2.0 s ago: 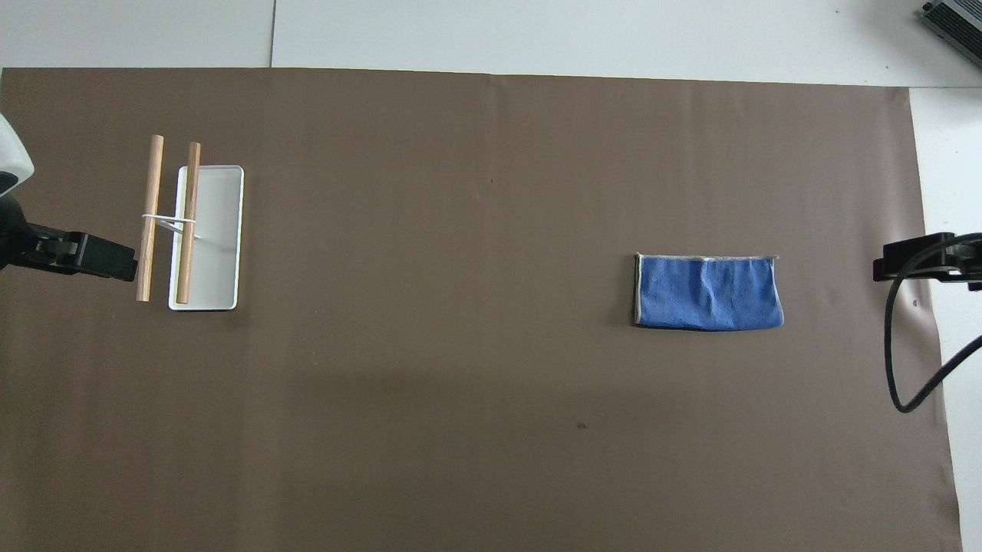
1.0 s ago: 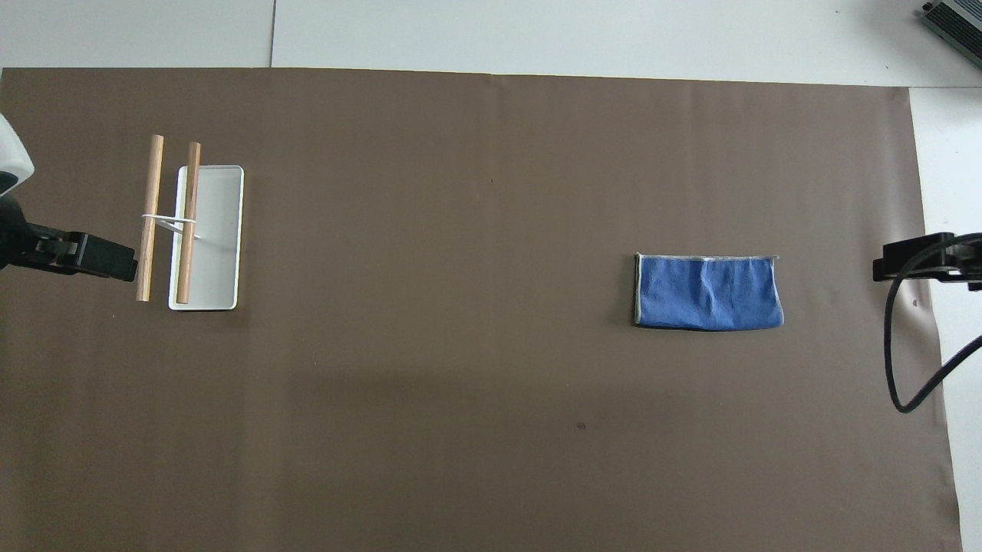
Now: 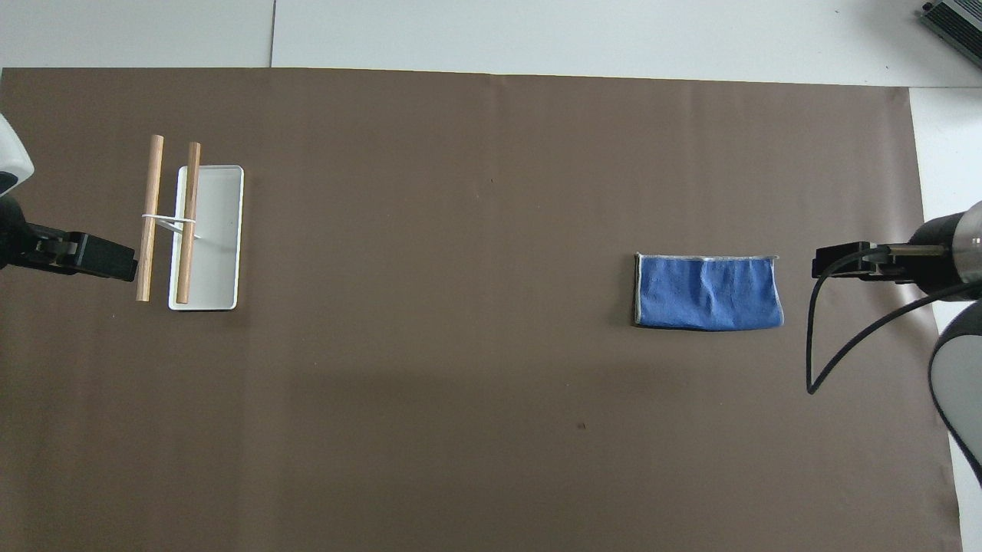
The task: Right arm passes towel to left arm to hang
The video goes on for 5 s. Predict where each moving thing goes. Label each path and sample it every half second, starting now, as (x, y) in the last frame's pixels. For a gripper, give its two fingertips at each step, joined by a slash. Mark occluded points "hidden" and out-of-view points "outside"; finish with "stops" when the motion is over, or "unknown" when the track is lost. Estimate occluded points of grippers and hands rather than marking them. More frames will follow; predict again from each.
blue towel: (707, 291) (707, 291) (707, 291) (707, 291) (707, 290) (701, 282) (681, 265) (625, 224) (551, 209) (465, 214) (431, 223)
robot's left gripper: (127, 269)/(37, 258) (127, 269)/(37, 258) (127, 269)/(37, 258) (127, 269)/(37, 258) (127, 269)/(37, 258) (127, 269)/(37, 258) (127, 269)/(37, 258) (130, 270)/(41, 259) (200, 248)/(122, 245) (338, 203)/(287, 247) (384, 192)/(362, 255)
robot's right gripper: (897, 274)/(819, 269) (799, 258)/(736, 256) (758, 262)/(702, 263) (741, 268)/(689, 271) (729, 275)/(695, 277) (709, 274)/(705, 274) (700, 249)/(696, 249) (648, 206)/(644, 206) (571, 190)/(568, 188) (476, 189)/(474, 186) (451, 204)/(448, 201)

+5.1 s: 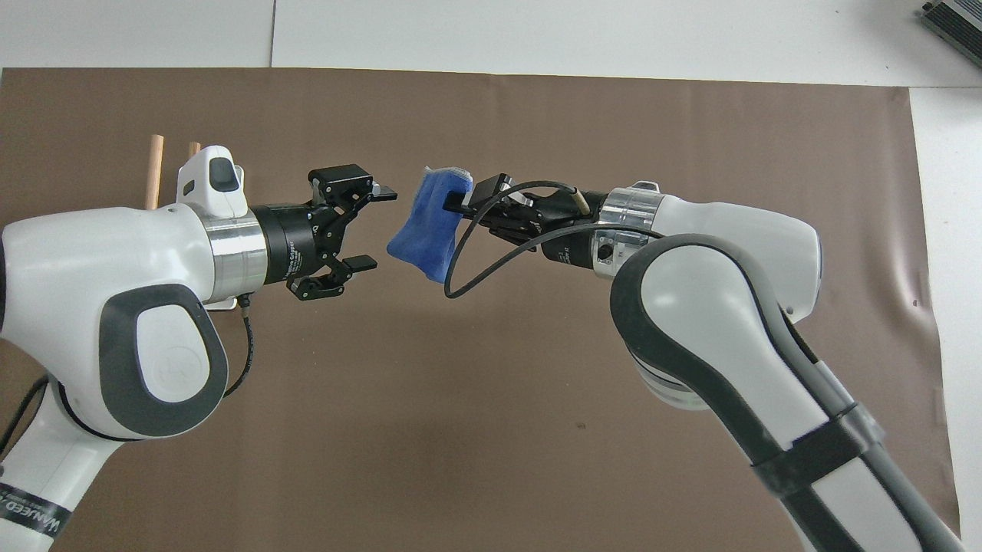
blue towel: (428, 225) (429, 225) (427, 223) (413, 212) (365, 193) (317, 207) (186, 197) (153, 207) (162, 209) (184, 212) (184, 212)
robot's left gripper: (389, 193)/(373, 256) (397, 198)/(400, 247) (398, 215)/(398, 216) (383, 201)/(383, 202) (346, 175)/(346, 176) (259, 157)/(259, 158) (111, 162)/(112, 163) (52, 187)/(53, 188) (28, 186)/(55, 215) (11, 168)/(40, 225) (88, 136)/(93, 191)
robot's right gripper: (450, 204)/(448, 201) (450, 204)/(448, 201) (451, 204)/(448, 201) (458, 204)/(450, 195) (552, 190)/(506, 173) (660, 183)/(600, 176) (785, 212)/(716, 195) (919, 246)/(835, 232) (940, 268)/(856, 253) (952, 267)/(865, 252) (955, 273)/(868, 258)

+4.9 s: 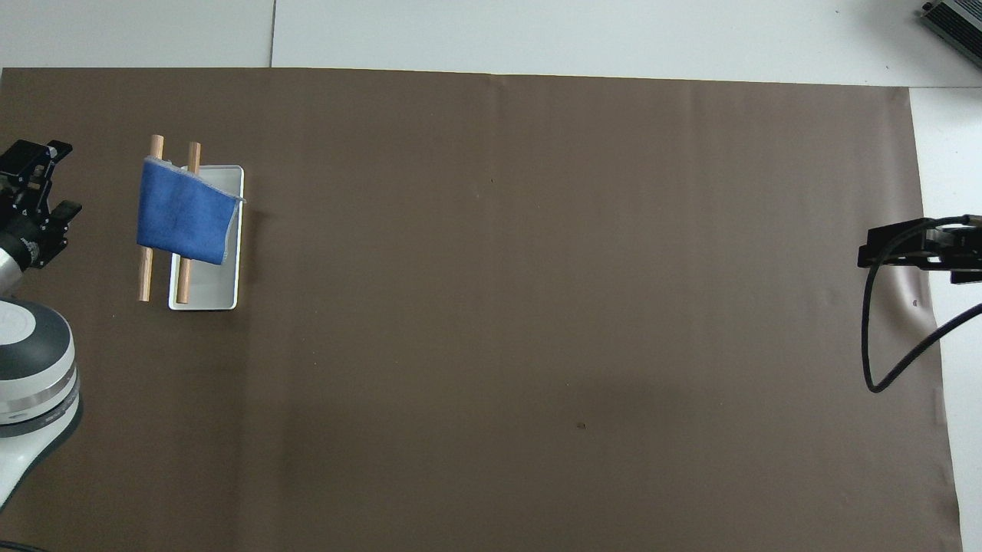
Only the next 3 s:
robot's left gripper: (59, 145)/(69, 200) (162, 121)/(148, 168) (215, 95)/(187, 134) (233, 114)/(179, 129) (196, 156)/(117, 151) (180, 242)/(96, 232) (170, 245)/(83, 236)

